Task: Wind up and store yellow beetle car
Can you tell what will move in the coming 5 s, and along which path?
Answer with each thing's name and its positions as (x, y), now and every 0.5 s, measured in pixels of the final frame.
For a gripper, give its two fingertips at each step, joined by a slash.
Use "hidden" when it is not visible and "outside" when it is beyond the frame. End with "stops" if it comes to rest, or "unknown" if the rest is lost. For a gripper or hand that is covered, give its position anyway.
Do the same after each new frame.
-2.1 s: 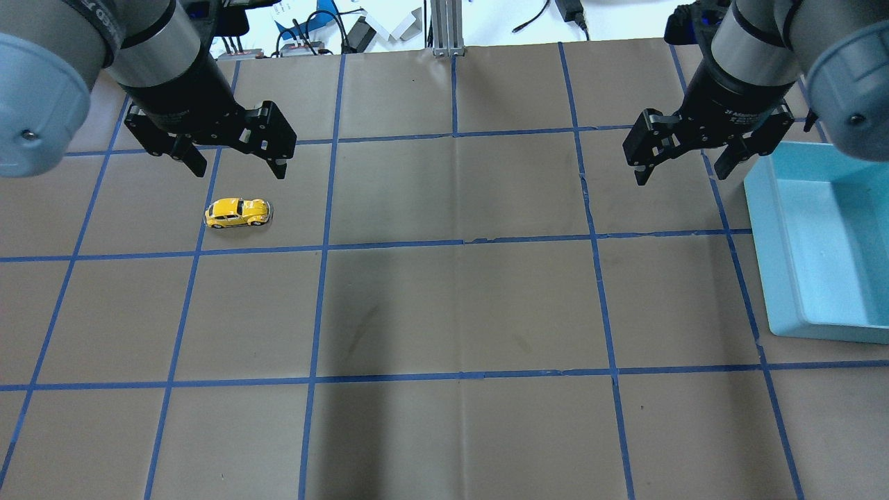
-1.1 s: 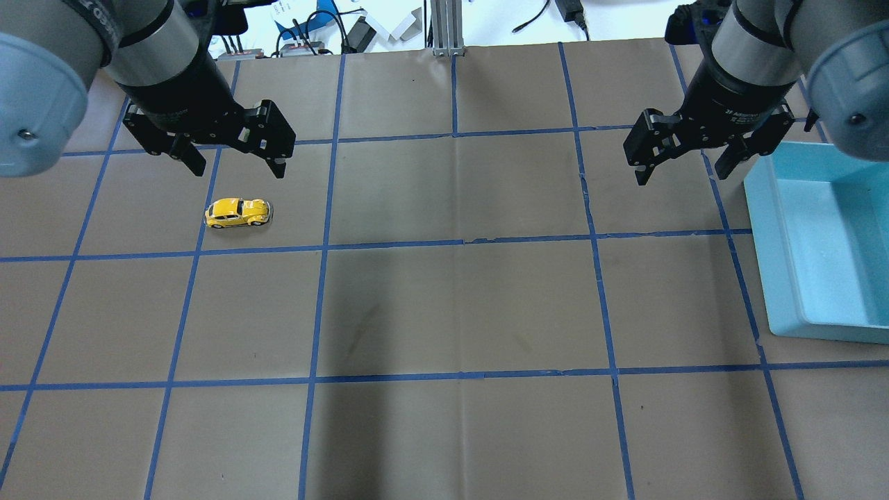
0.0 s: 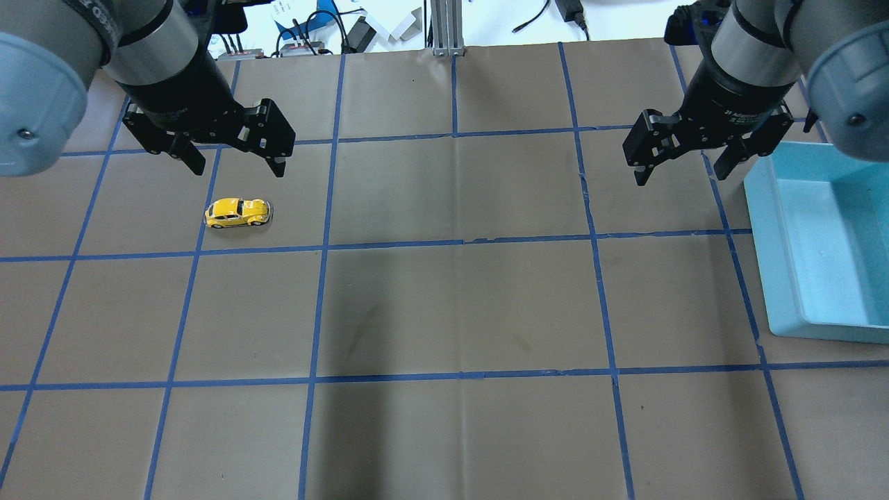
robot's left gripper: (204, 167)/(277, 169) (204, 167)/(277, 169) (204, 167)/(277, 169) (204, 167)/(277, 170) (204, 173)/(276, 180) (206, 185)/(275, 196) (207, 205)/(267, 223) (209, 204)/(255, 231) (192, 207)/(219, 245) (202, 210)/(210, 256) (217, 205)/(210, 252)
robot's right gripper: (641, 179)/(714, 174) (641, 179)/(715, 175) (641, 180)/(715, 175) (641, 180)/(714, 175) (641, 180)/(714, 175) (641, 180)/(714, 176) (641, 181)/(714, 176) (641, 181)/(714, 176) (638, 185)/(711, 181) (624, 192)/(694, 187) (635, 191)/(705, 186)

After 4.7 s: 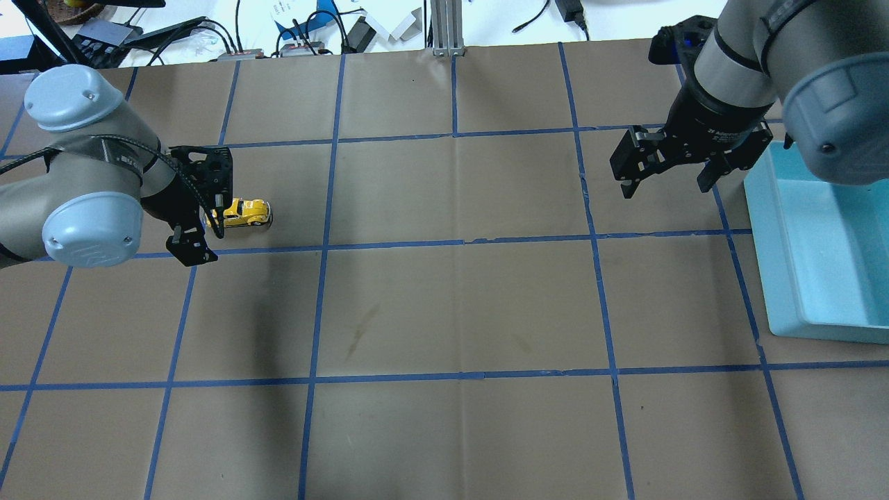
yellow toy beetle car: (238, 212) (238, 212) (238, 212) (238, 212) (238, 212) (238, 212) (238, 208) (239, 205) (263, 198) (287, 203) (295, 207)
robot's left gripper: (208, 210)/(209, 257) (221, 198)/(211, 244) (221, 167)/(211, 211) (227, 173)/(219, 214) (234, 186)/(226, 225) (234, 194)/(229, 219) (228, 195)/(224, 218) (225, 191)/(221, 210) (246, 183)/(243, 202) (274, 188)/(272, 207) (285, 193)/(282, 212)
robot's right gripper: (627, 192)/(697, 187) (640, 191)/(711, 185) (642, 192)/(714, 185) (642, 192)/(714, 185) (627, 186)/(698, 178) (604, 181)/(674, 171) (621, 180)/(692, 169) stops

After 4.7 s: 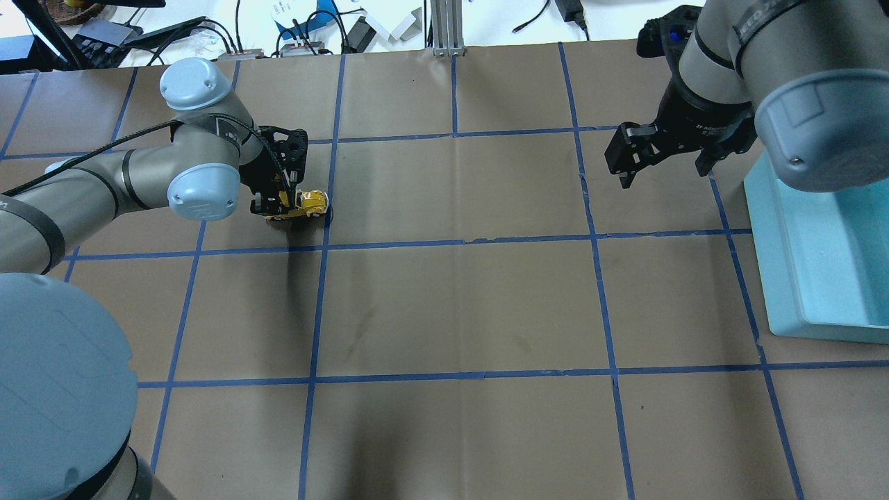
yellow toy beetle car: (294, 206) (295, 208) (294, 208) (293, 208) (292, 208) (288, 208) (283, 208) (276, 208) (268, 208) (261, 209) (256, 210)
robot's left gripper: (282, 192)/(280, 211) (284, 193)/(281, 212) (282, 193)/(279, 212) (281, 193)/(278, 212) (281, 195)/(278, 213) (278, 195)/(275, 214) (268, 197)/(266, 215) (265, 196)/(262, 214) (254, 196)/(252, 214) (246, 196)/(244, 215) (240, 197)/(238, 215)

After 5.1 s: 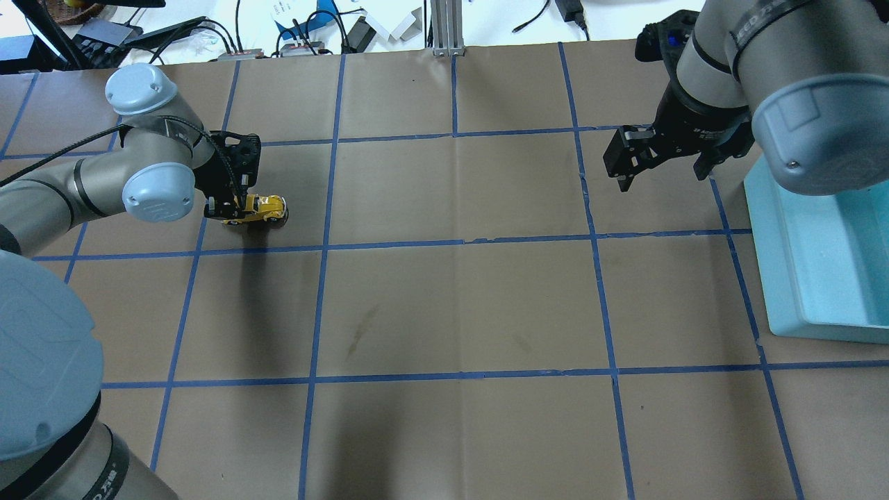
robot's left gripper: (240, 197)/(237, 215) (237, 198)/(234, 216) (231, 199)/(228, 217) (228, 200)/(225, 218) (227, 200)/(224, 218) (227, 199)/(223, 218) (226, 192)/(221, 223) (207, 174)/(205, 216) (177, 169)/(193, 211) (158, 172)/(193, 206) (159, 170)/(197, 199)

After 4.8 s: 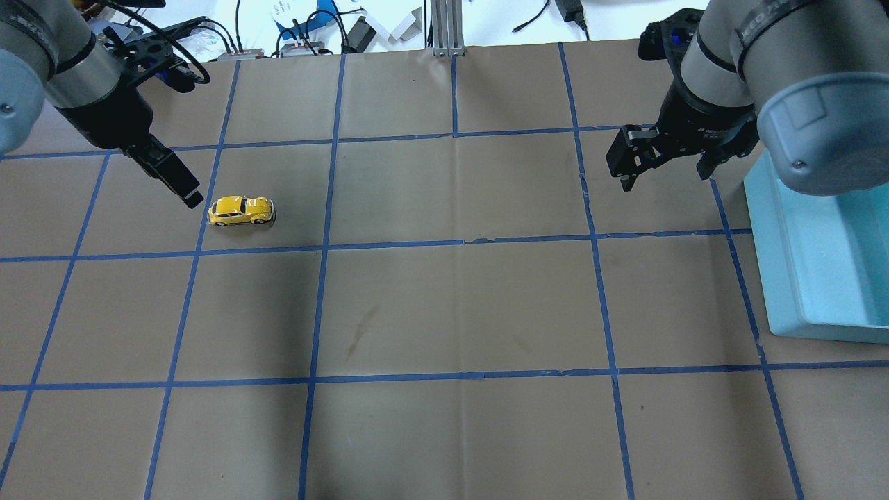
yellow toy beetle car: (242, 211) (242, 211) (242, 211) (242, 211) (242, 211) (242, 211) (242, 211) (242, 211) (242, 211) (263, 210) (305, 206)
robot's left gripper: (154, 172)/(192, 201) (167, 170)/(203, 197) (164, 176)/(196, 201) (159, 179)/(186, 206) (165, 177)/(191, 206) (165, 173)/(189, 203) (171, 177)/(195, 207) (172, 174)/(197, 204) (177, 176)/(202, 205) (190, 171)/(214, 200) (185, 167)/(210, 196)

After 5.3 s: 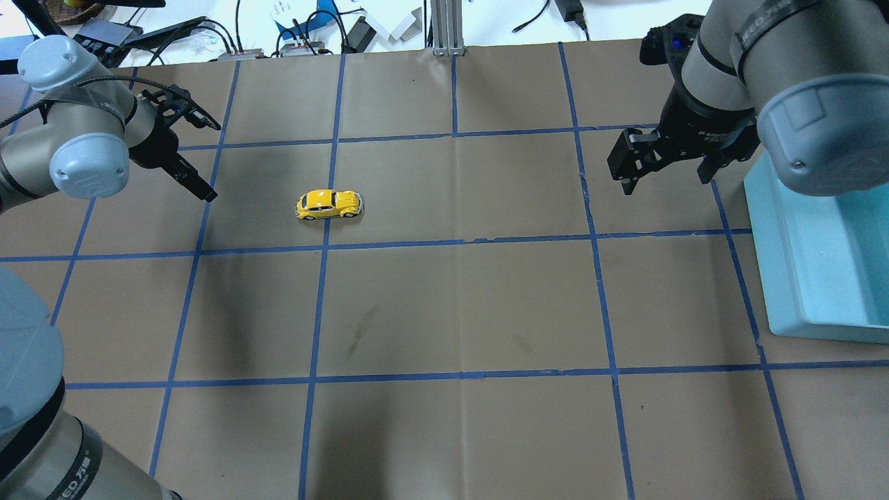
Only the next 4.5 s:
yellow toy beetle car: (329, 204) (385, 201) (440, 196) (494, 191) (533, 188) (540, 187) stops
robot's left gripper: (183, 169)/(209, 196) (182, 176)/(218, 196) (203, 174)/(251, 186) (198, 170)/(262, 174) (205, 171)/(276, 167) stops
robot's right gripper: (628, 188)/(699, 178) (629, 185)/(699, 176) (627, 187)/(697, 177) (627, 189)/(697, 179) (628, 189)/(697, 179) (627, 180)/(691, 162) (607, 165)/(654, 134) (572, 173)/(597, 134) (548, 192)/(560, 151) (539, 200)/(546, 160)

